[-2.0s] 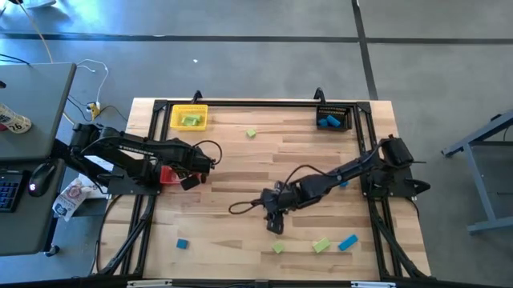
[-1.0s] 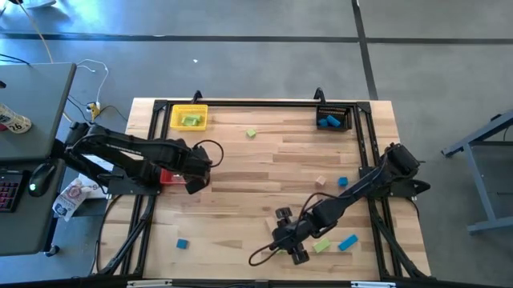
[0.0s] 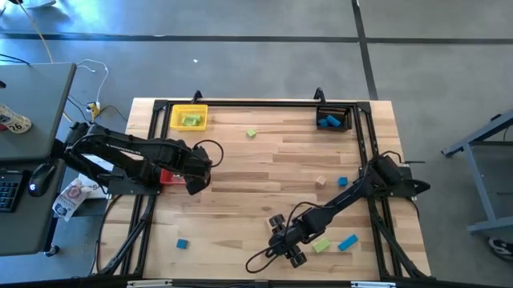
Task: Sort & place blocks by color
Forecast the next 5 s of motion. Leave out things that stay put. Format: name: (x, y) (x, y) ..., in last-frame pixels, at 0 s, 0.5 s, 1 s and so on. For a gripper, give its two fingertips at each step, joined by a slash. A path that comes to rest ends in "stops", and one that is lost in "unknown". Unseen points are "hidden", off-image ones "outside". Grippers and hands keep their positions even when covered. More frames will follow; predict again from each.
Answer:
green cube: hidden hidden (258, 210) (251, 187) (250, 177) (249, 168) (247, 159) (242, 154) (237, 149) hidden hidden
robot's left gripper: (193, 166)/(196, 172) (195, 166)/(198, 172) (212, 168)/(214, 174) (218, 169)/(220, 177) (237, 159)/(241, 167) (244, 158)/(247, 166) (244, 154)/(248, 162) (246, 156)/(248, 162) (244, 153)/(245, 158) (220, 124)/(223, 129) (200, 108)/(204, 112)
robot's right gripper: (280, 253)/(274, 243) (275, 248)/(273, 242) (257, 214)/(257, 208) (250, 189)/(250, 183) (248, 165)/(249, 160) (247, 160)/(249, 155) (245, 162)/(247, 156) (245, 160)/(247, 155) (244, 166)/(247, 155) (250, 169)/(254, 158) (250, 176)/(254, 165)

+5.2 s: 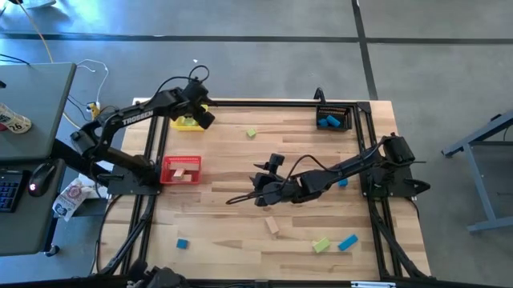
robot's left gripper: (196, 108)/(200, 111) (192, 112)/(198, 116) (188, 112)/(196, 118) (191, 111)/(198, 118) (204, 120)/(210, 128) (209, 128)/(214, 138) stops
robot's right gripper: (250, 177)/(254, 165) (260, 177)/(265, 167) (286, 173)/(293, 164) (315, 170)/(322, 161) (331, 178)/(335, 168) (343, 187)/(342, 177) (347, 186)/(345, 175) (341, 186)/(340, 176) (344, 188)/(343, 178) (345, 185)/(346, 180) (328, 171)/(330, 166)

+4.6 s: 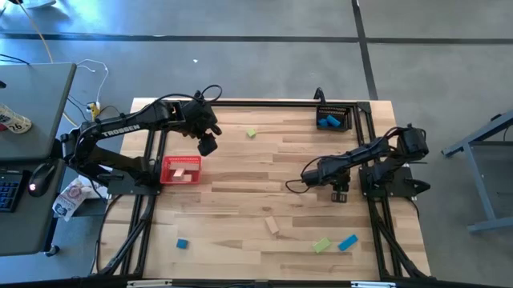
robot's right gripper: (345, 185)/(345, 180) (324, 165)/(326, 160) (322, 124)/(327, 121) (326, 107)/(331, 105) (332, 116)/(337, 115) (335, 117)/(342, 116) (327, 121)/(336, 119) (320, 148)/(328, 144) (316, 168)/(323, 163) (317, 181)/(324, 174) (319, 183)/(325, 176)

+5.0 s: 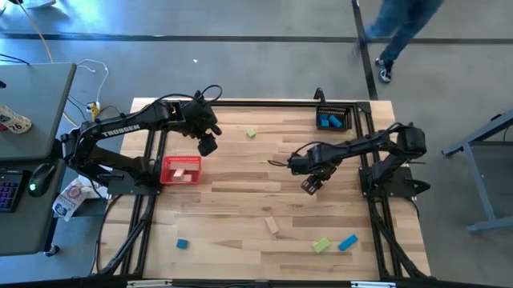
robot's left gripper: (210, 128)/(214, 138) (210, 128)/(214, 138) (213, 126)/(218, 136) (230, 131)/(233, 140) (242, 137)/(242, 143) (247, 140)/(245, 145) (250, 146)/(246, 151) (248, 149)/(247, 152) (247, 150)/(245, 153) (229, 157)/(230, 161) (197, 152)/(199, 156)
robot's right gripper: (319, 183)/(325, 176) (320, 183)/(324, 178) (305, 182)/(309, 179) (280, 175)/(283, 170) (261, 157)/(263, 151) (252, 151)/(253, 144) (249, 149)/(250, 142) (248, 151)/(250, 143) (249, 159)/(251, 145) (255, 160)/(258, 146) (260, 170)/(263, 157)

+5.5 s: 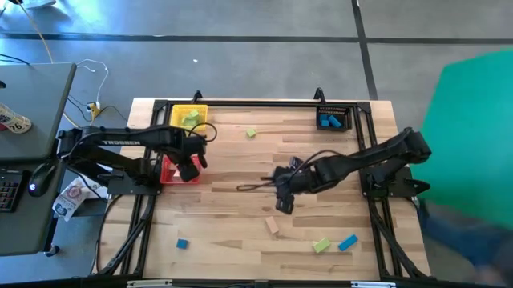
long green block: (321, 245) (321, 245) hidden hidden hidden hidden hidden hidden hidden hidden (256, 166)
robot's left gripper: (185, 160)/(187, 164) (181, 164)/(183, 169) (181, 162)/(185, 169) (183, 163)/(188, 173) (195, 157)/(200, 166) (199, 156)/(203, 165) (199, 156)/(203, 166) (205, 152)/(207, 162) (220, 151)/(220, 162) (236, 151)/(235, 162) (248, 157)/(245, 170)
robot's right gripper: (275, 193)/(279, 182) (300, 221)/(302, 209) (314, 239)/(313, 227) (323, 246)/(319, 234) (327, 250)/(322, 238) (321, 246)/(316, 234) (318, 241)/(317, 240) (296, 217)/(296, 215) (273, 188)/(273, 186) (258, 170)/(258, 169) (248, 165)/(248, 163)

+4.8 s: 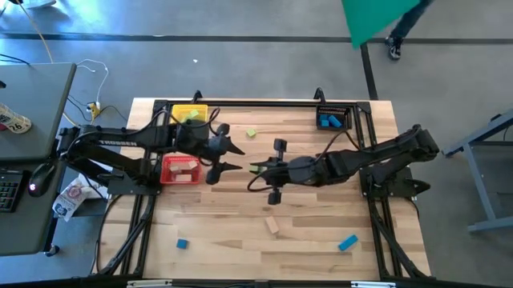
long green block: (258, 169) (252, 161) (249, 158) (249, 155) hidden hidden hidden hidden hidden hidden hidden
robot's left gripper: (244, 155)/(242, 167) (251, 158)/(248, 171) (251, 154)/(250, 162) (250, 154)/(250, 156) (228, 127)/(228, 129) (202, 102)/(203, 103) (195, 110)/(197, 111) (190, 115)/(193, 117) (186, 114)/(190, 117) (188, 115)/(193, 119) (202, 124)/(206, 128)
robot's right gripper: (251, 168)/(251, 166) (245, 162)/(245, 160) (242, 161)/(242, 159) (243, 164)/(245, 154) (252, 170)/(254, 159) (253, 171)/(256, 160) (254, 171)/(256, 160) (255, 172)/(257, 160) (255, 172)/(257, 160) (262, 178)/(265, 168) (293, 197)/(296, 187)

